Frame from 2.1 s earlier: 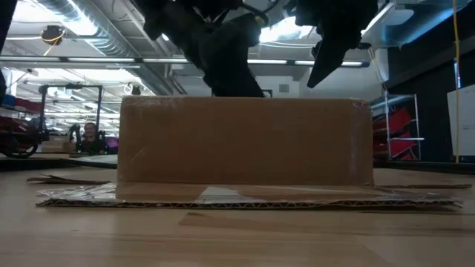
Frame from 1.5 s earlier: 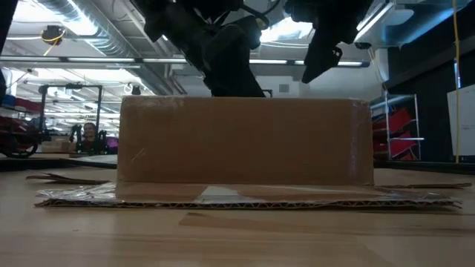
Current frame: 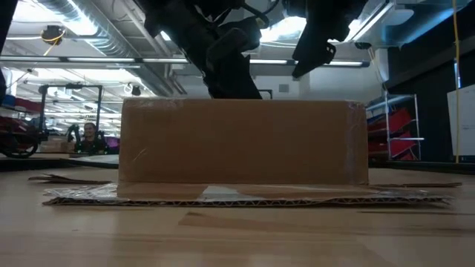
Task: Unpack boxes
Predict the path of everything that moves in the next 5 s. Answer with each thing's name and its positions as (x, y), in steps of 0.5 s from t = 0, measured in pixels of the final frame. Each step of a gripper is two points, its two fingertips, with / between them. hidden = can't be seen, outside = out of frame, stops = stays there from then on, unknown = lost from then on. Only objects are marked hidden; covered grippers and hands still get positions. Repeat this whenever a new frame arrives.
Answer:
gray utility knife: hidden (275, 80) (283, 27) (282, 27) (284, 27) (283, 31) (286, 28) (286, 23) (281, 17) (281, 22) (286, 38)
left gripper: (266, 126)/(258, 126) (263, 83)/(259, 87) (272, 31)/(266, 36) (271, 31)/(265, 35) (273, 32)/(267, 35) (273, 33)/(267, 37) (274, 30)/(269, 35) (274, 25)/(268, 31) (266, 20)/(263, 30) (251, 17)/(258, 41) (260, 18)/(259, 29)
right gripper: (294, 59)/(294, 76) (276, 41)/(281, 68) (265, 14)/(266, 51) (263, 11)/(265, 50) (261, 10)/(256, 50) (259, 11)/(253, 50) (265, 11)/(259, 45) (267, 9)/(271, 42) (261, 7)/(270, 35) (253, 14)/(268, 36) (257, 38)/(260, 49)

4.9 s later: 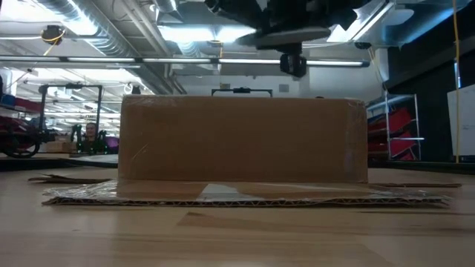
gray utility knife: (284, 37) (293, 40) (302, 43) (304, 43) (305, 43) (303, 40) (295, 23) (287, 13) (276, 17) (248, 39) (237, 51)
left gripper: (262, 18)/(261, 29) (254, 19)/(251, 29) (246, 21)/(241, 29) (245, 20)/(238, 29) (244, 20)/(237, 29) (221, 37)/(214, 46) (179, 45)/(173, 50) (145, 57)/(140, 75) (160, 34)/(153, 63) (177, 58)/(166, 78) (179, 73)/(168, 87)
right gripper: (255, 37)/(258, 48) (267, 42)/(270, 51) (279, 48)/(283, 54) (282, 49)/(286, 54) (283, 49)/(287, 53) (281, 46)/(285, 50) (271, 33)/(275, 36) (263, 25)/(267, 30) (250, 29)/(254, 33) (226, 54)/(230, 58) (216, 66)/(221, 70)

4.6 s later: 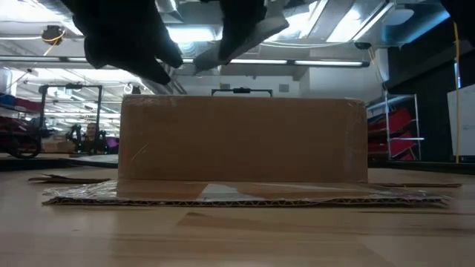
gray utility knife: (241, 45) (237, 52) (232, 60) (227, 67) (222, 77) (220, 73) (215, 74) (216, 76) (218, 78) (221, 81) (229, 83)
left gripper: (180, 65)/(168, 83) (178, 75)/(167, 89) (176, 85)/(167, 94) (174, 94)/(167, 99) stops
right gripper: (220, 60)/(225, 65) (215, 67)/(220, 71) (211, 75)/(215, 78) (206, 82)/(211, 85) (202, 95)/(208, 98) (198, 92)/(204, 95) (191, 90)/(197, 93) (193, 93)/(199, 96) (196, 97)/(202, 99) (200, 100)/(206, 102) (208, 101)/(214, 103)

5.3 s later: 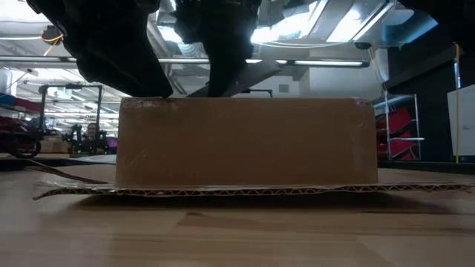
gray utility knife: (234, 83) (244, 84) (252, 84) (260, 85) (271, 81) (262, 81) (259, 82) (266, 82) (270, 82) (275, 82) (275, 83)
right gripper: (212, 102)/(218, 104) (224, 102)/(229, 104) (232, 102)/(237, 104) (239, 102)/(244, 104) (252, 98)/(257, 99) (242, 97)/(246, 98) (239, 99)/(244, 100) (246, 99)/(251, 101) (250, 99)/(254, 101) (256, 100)/(260, 101) (254, 102)/(259, 104)

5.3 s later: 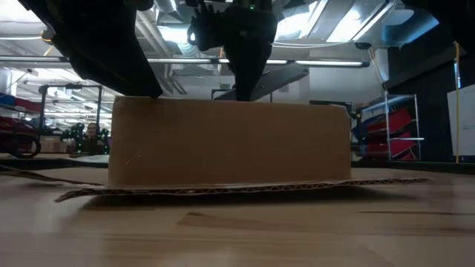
brown cardboard box: (231, 145) (237, 145) (239, 145) stops
gray utility knife: (263, 85) (273, 83) (283, 82) (292, 81) (298, 79) (303, 75) (332, 77) (367, 82) (344, 62) (336, 76) (326, 69)
right gripper: (242, 105)/(246, 106) (254, 103)/(258, 104) (266, 102)/(271, 103) (276, 101)/(280, 103) (281, 101)/(286, 102) (288, 97)/(292, 97) (317, 98)/(321, 98) (352, 100)/(355, 100) (323, 80)/(326, 79) (316, 94)/(319, 93) (309, 91)/(312, 90)

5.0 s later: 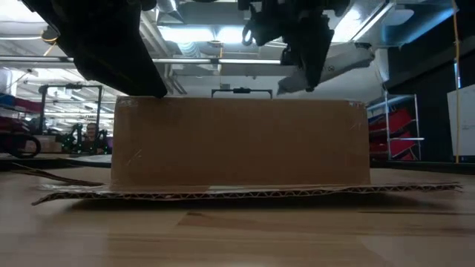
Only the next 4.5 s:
gray utility knife: (326, 69) (326, 75) (323, 82) (323, 84) (324, 84) (329, 87) (333, 86) (335, 85) (337, 81) (337, 76)
right gripper: (309, 91)/(312, 90) (310, 97)/(314, 96) (308, 102)/(312, 102) (308, 105)/(312, 105) (310, 105)/(313, 105) (315, 108)/(319, 108) (320, 108)/(324, 108) (322, 107)/(326, 107) (323, 103)/(327, 102) (324, 98)/(327, 96)

